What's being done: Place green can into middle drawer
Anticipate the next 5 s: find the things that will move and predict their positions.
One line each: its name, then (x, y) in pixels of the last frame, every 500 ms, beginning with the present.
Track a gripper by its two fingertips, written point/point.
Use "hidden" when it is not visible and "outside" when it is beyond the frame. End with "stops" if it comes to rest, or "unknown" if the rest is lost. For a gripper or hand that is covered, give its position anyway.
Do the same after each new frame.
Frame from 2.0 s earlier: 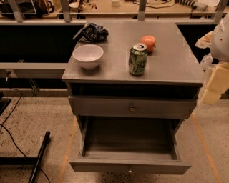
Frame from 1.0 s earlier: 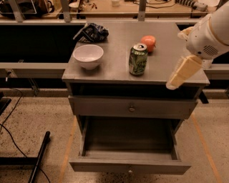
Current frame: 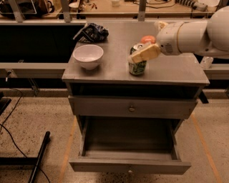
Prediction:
green soda can: (138, 59) (138, 59) (138, 59) (138, 59) (138, 59) (138, 59) (138, 59) (138, 59) (138, 58) (138, 57) (140, 53)
robot gripper with yellow fingers: (130, 60)/(156, 24) (127, 47)/(160, 18) (128, 42)/(165, 17) (128, 43)/(163, 23) (128, 45)/(162, 28) (127, 52)/(159, 34) (129, 60)/(160, 40) (130, 60)/(152, 45) (133, 56)/(145, 46) (133, 55)/(145, 45) (136, 51)/(147, 40)

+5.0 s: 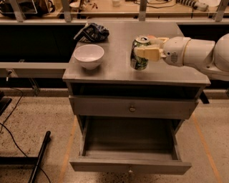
green soda can: (140, 53) (142, 57) (144, 62) (145, 70) (146, 87) (147, 104) (151, 124) (150, 125) (150, 132) (151, 137) (148, 135)
robot gripper with yellow fingers: (136, 51)/(147, 40) (138, 56)/(150, 44) (140, 61)/(152, 48) (142, 70)/(153, 56) (143, 89)/(153, 73) (144, 107)/(153, 90) (149, 129)/(156, 111) (147, 131)/(154, 112) (148, 138)/(154, 120) (148, 142)/(154, 126) (145, 139)/(152, 125)

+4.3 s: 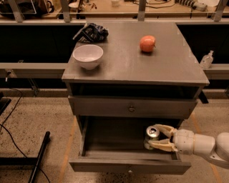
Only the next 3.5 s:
green soda can: (152, 138) (149, 136) (146, 134) (144, 132) (142, 133) (142, 135) stops
robot gripper with yellow fingers: (149, 143)/(155, 126) (146, 140)/(153, 125) (143, 138)/(150, 124) (140, 136)/(148, 124) (139, 136)/(147, 125) (138, 138)/(146, 125) (138, 146)/(151, 121) (145, 148)/(161, 121)

